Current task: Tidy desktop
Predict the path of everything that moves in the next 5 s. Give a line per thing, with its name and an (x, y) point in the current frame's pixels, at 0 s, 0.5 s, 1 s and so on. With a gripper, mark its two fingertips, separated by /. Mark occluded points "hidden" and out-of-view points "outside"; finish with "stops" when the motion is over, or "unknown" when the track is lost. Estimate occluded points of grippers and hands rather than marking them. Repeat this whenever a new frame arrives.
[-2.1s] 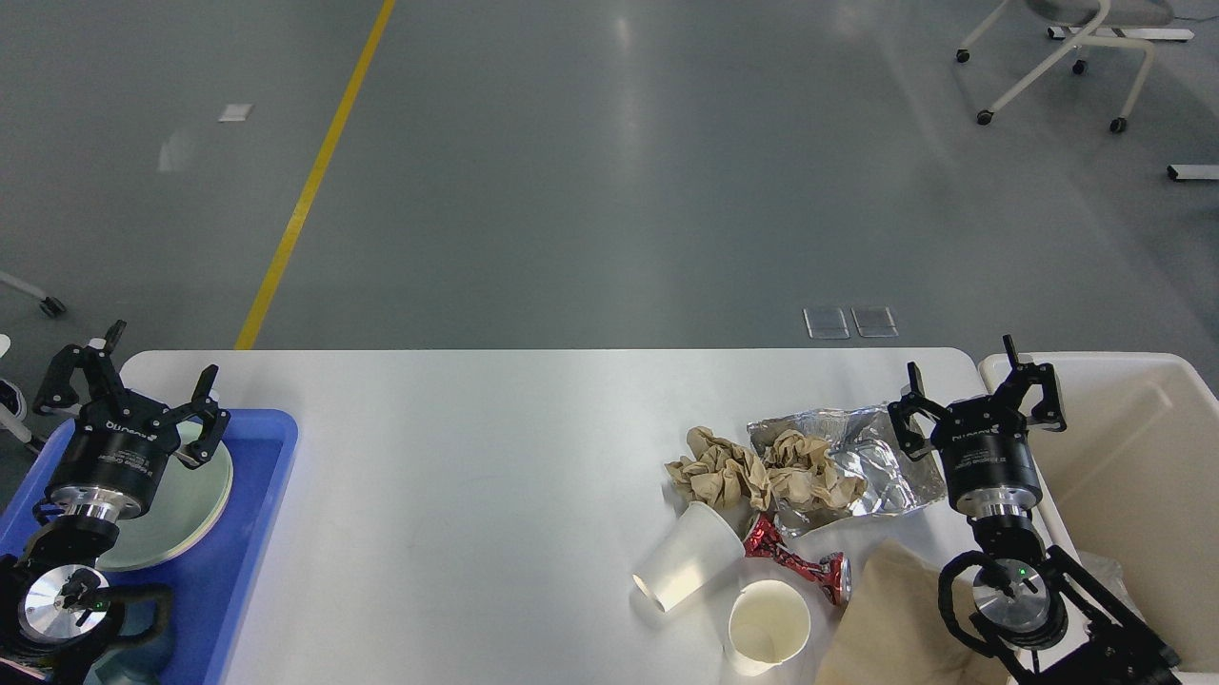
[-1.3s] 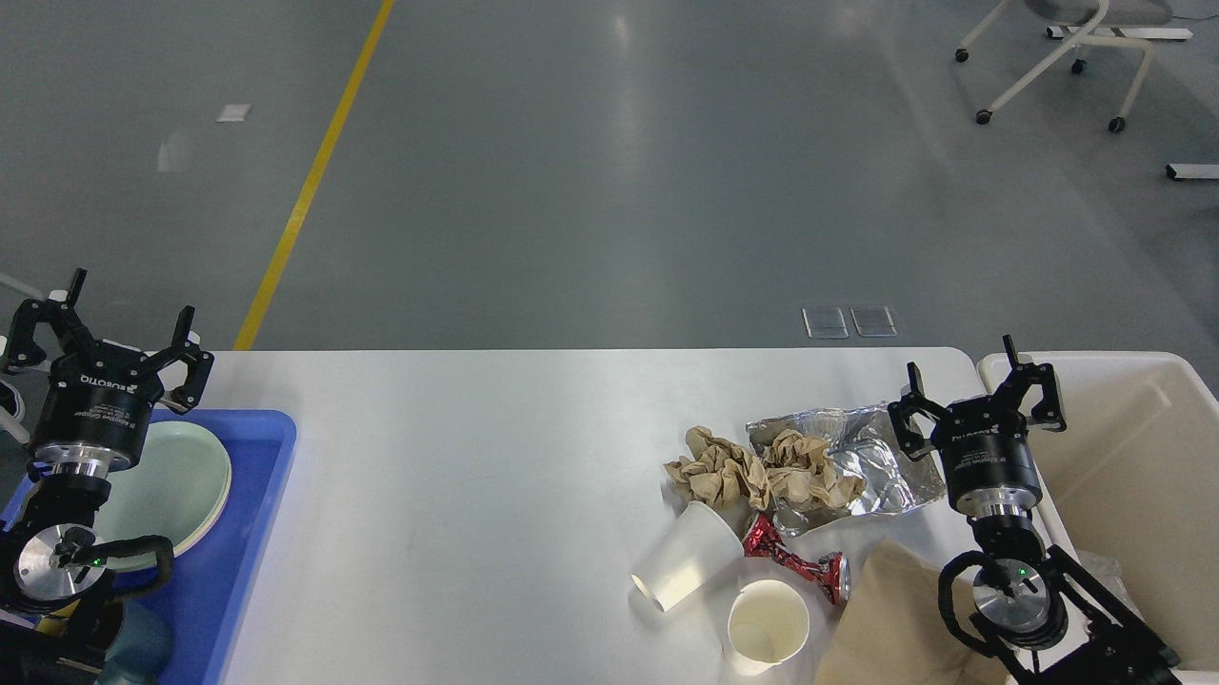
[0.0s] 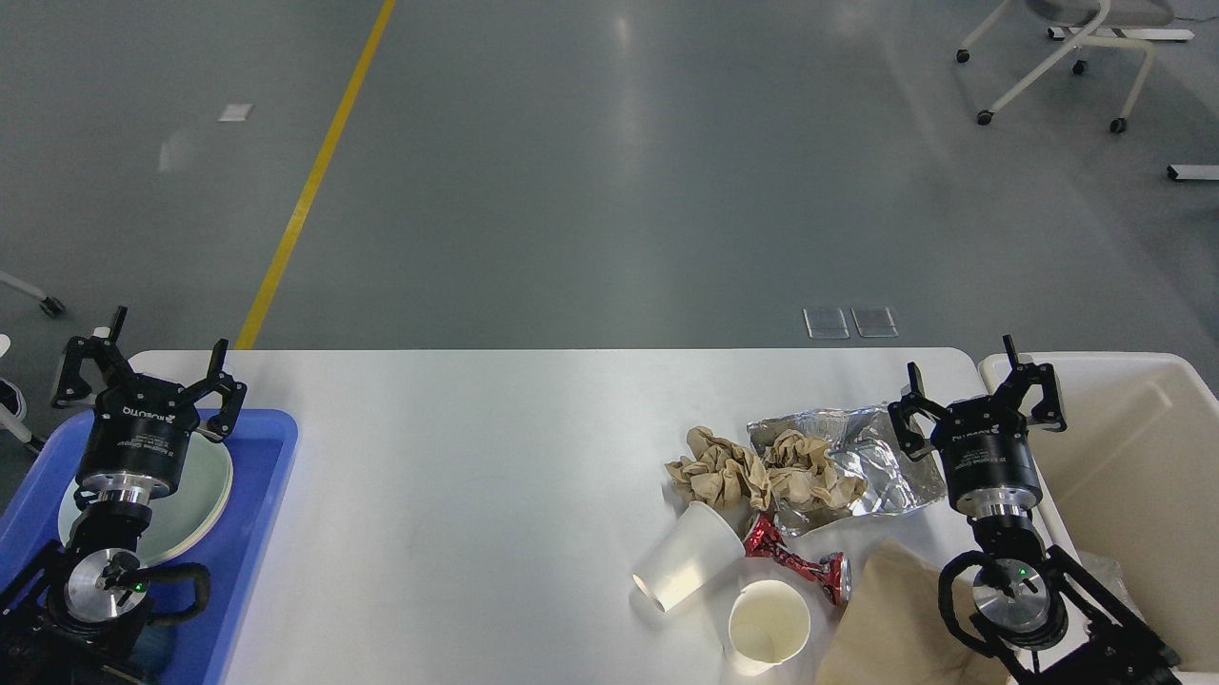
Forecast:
robot's right gripper: (1001, 333)/(915, 359) (1000, 333)/(915, 359) (1000, 333)/(915, 359) (1009, 328)/(921, 352) (1013, 327)/(927, 350) (1015, 342)/(931, 367) (1009, 311)/(922, 336) (981, 275)/(895, 308) (884, 216)/(864, 293) (818, 316)/(879, 363) (901, 425)/(1014, 431)

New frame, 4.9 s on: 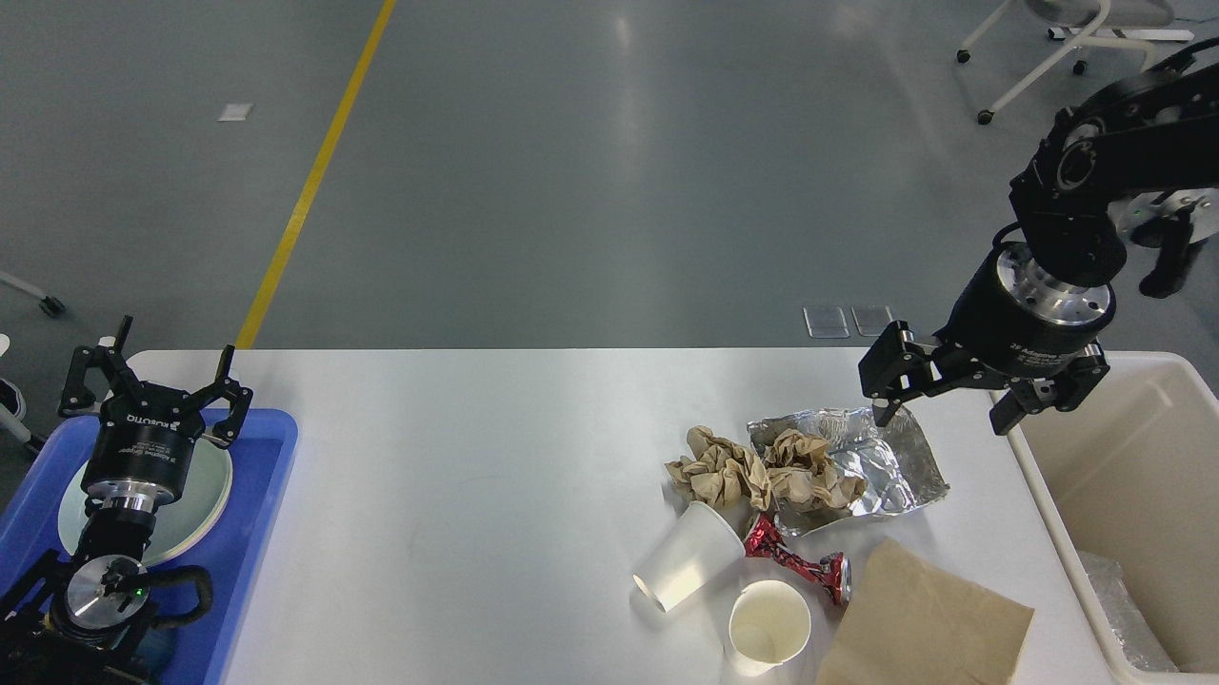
flat brown paper bag: (922, 630) (922, 630) (922, 630) (922, 630) (922, 630) (920, 634) (922, 637) (924, 637) (964, 630) (1017, 529) (1077, 472)
robot's right gripper: (883, 417)/(992, 424) (968, 425)/(1091, 447) (984, 539)/(1099, 579) (953, 637)/(1051, 681) (940, 679)/outside outside outside outside (1035, 652)/(1035, 652) (1073, 533)/(1073, 533) (1119, 489)/(1119, 489)

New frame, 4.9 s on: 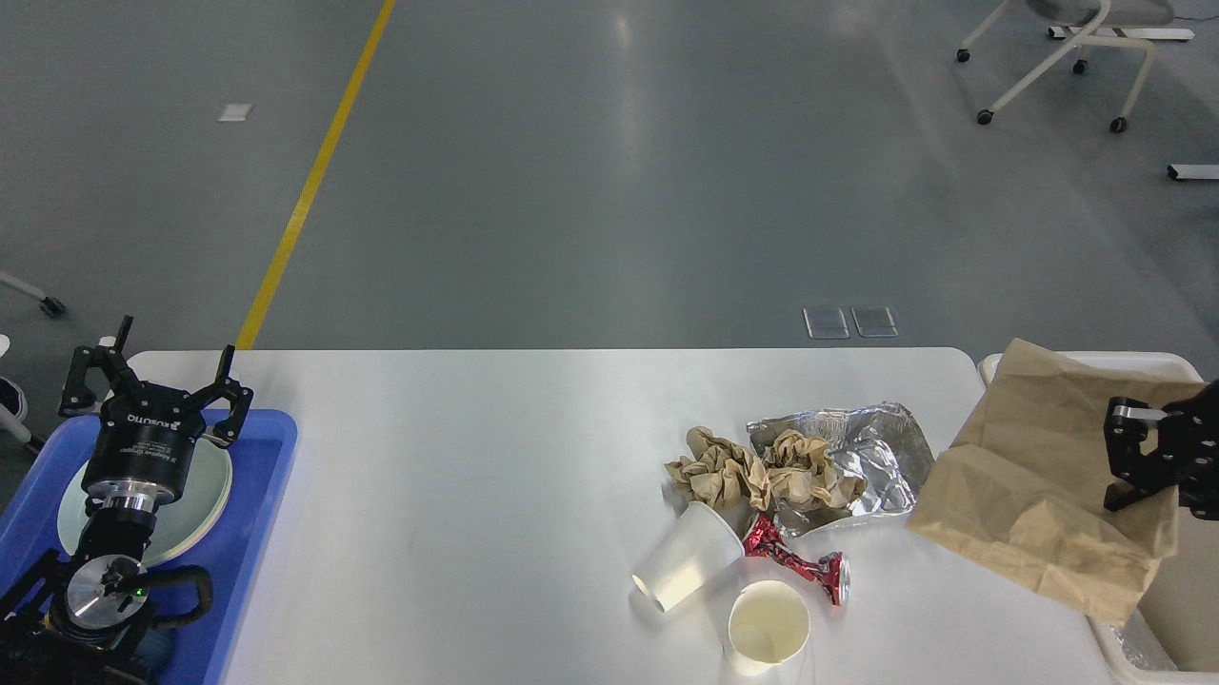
flat brown paper bag: (1053, 479) (1171, 442) (1170, 502) (1162, 551) (1158, 578) (1141, 584) (1130, 586) stops
robot's right gripper: (1112, 496)/(1112, 496) outside outside (1206, 588)/(1206, 588) (1181, 581)/outside (1173, 557)/outside (1169, 470)/outside (1086, 367)/(1185, 383) (958, 348)/(1068, 347) (904, 393)/(1022, 392) (841, 395)/(949, 379)

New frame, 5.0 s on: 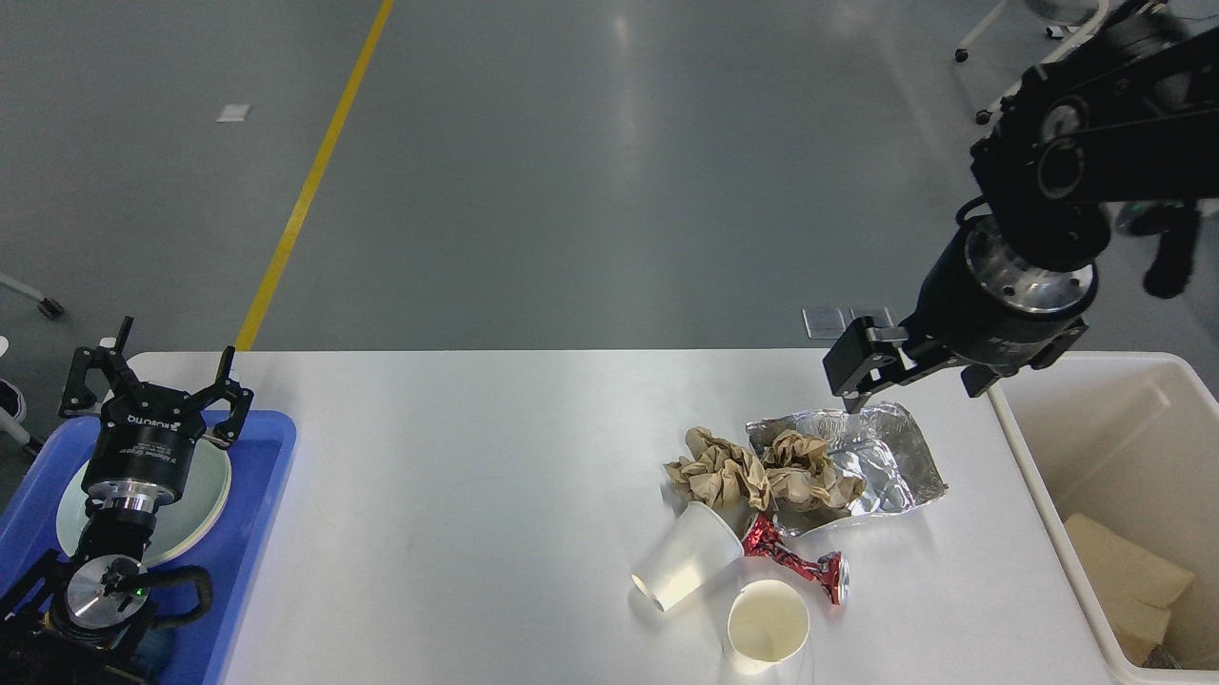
crumpled brown paper: (811, 474) (811, 474) (812, 474) (813, 478) (813, 484) (813, 489) (825, 485) (882, 409) (922, 374) (988, 380) (1141, 438)
robot's right gripper: (838, 395)/(946, 378) (759, 418)/(842, 407) (786, 438)/(860, 438) (783, 464)/(855, 466) (799, 476)/(825, 477) (811, 479)/(811, 479) (825, 471)/(825, 471) (875, 394)/(875, 394) (914, 344)/(914, 344) (985, 364)/(985, 364) (1197, 408)/(1197, 408)

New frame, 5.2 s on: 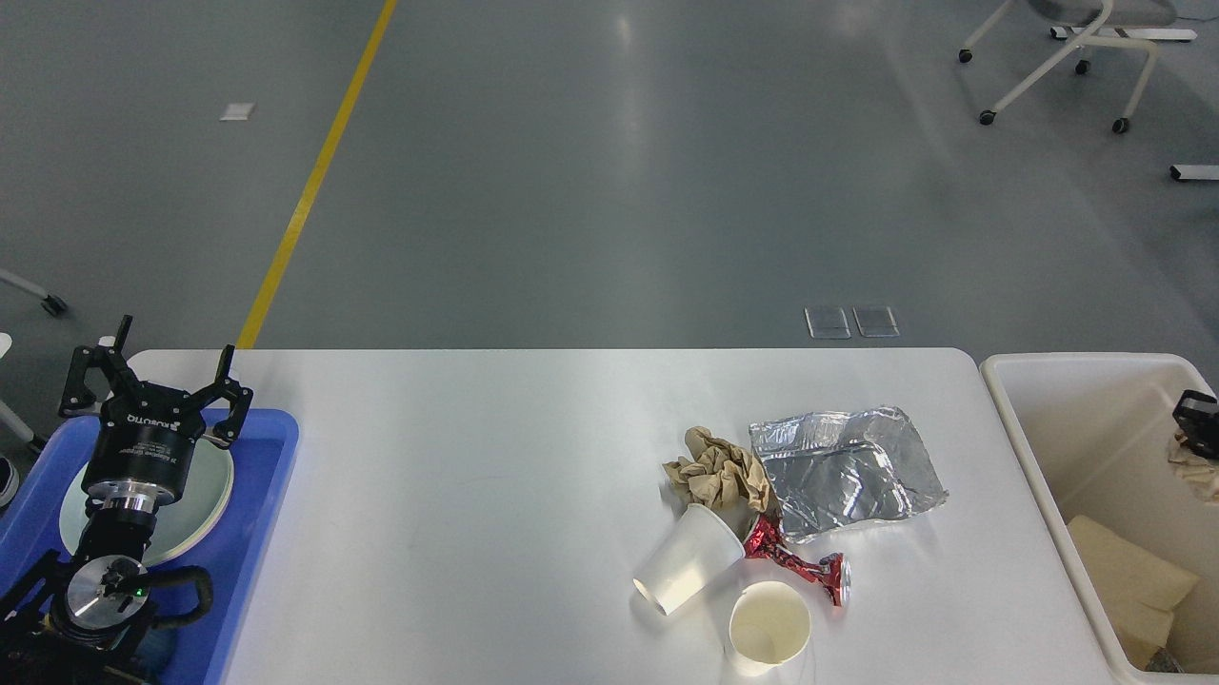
crumpled brown paper: (1204, 462) (1193, 515) (1173, 547) (1162, 565) hidden hidden hidden hidden hidden hidden hidden
robot's right gripper: outside (1188, 550)/(1188, 550) (1162, 576)/(1162, 576) (1122, 543)/(1198, 599) (1118, 529)/(1194, 584) (1101, 391)/(1188, 428) (1041, 298)/(1148, 301) (895, 351)/(1009, 329) (810, 377)/(923, 370) (751, 364)/(853, 363) (651, 449)/(731, 441)

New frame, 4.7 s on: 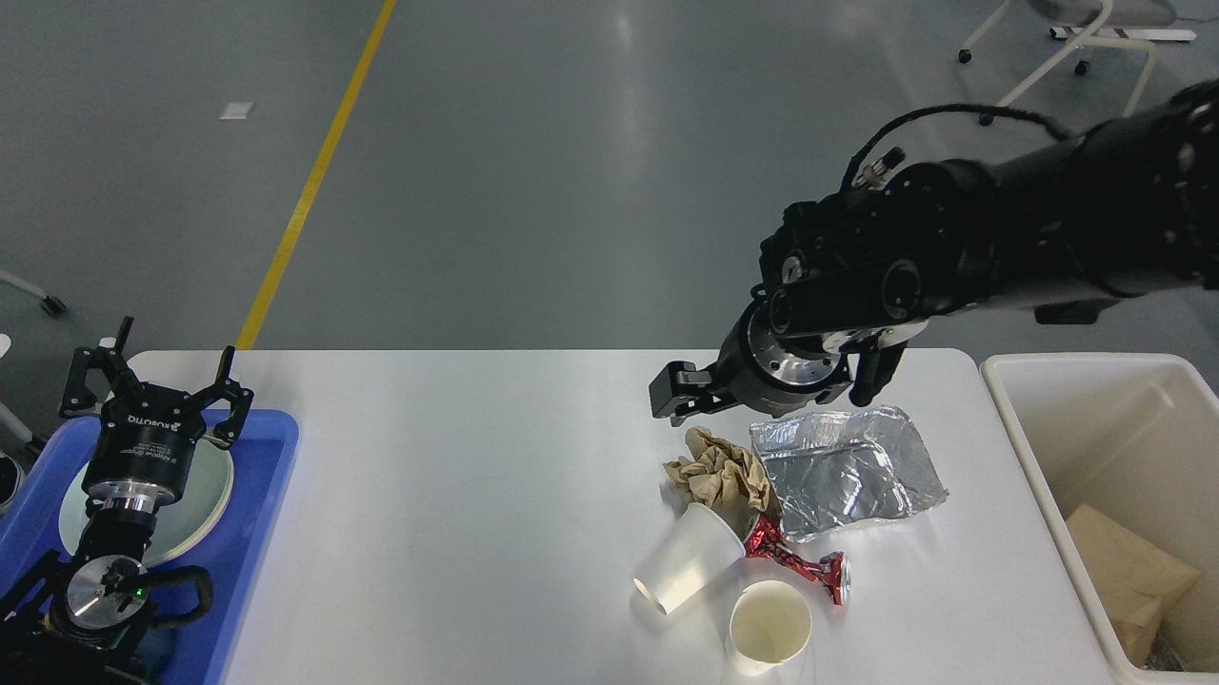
crumpled brown paper: (720, 470) (720, 473) (719, 474) (708, 468) (702, 462) (707, 437) (716, 404) (797, 416) (908, 403) (1109, 409) (1203, 473)
robot's right gripper: (678, 410)/(769, 403) (663, 458)/(739, 452) (677, 466)/(748, 464) (682, 473)/(729, 472) (704, 478)/(704, 478) (695, 476)/(695, 476) (716, 424)/(716, 424) (819, 424)/(819, 424) (898, 421)/(898, 421) (1160, 401)/(1160, 401) outside

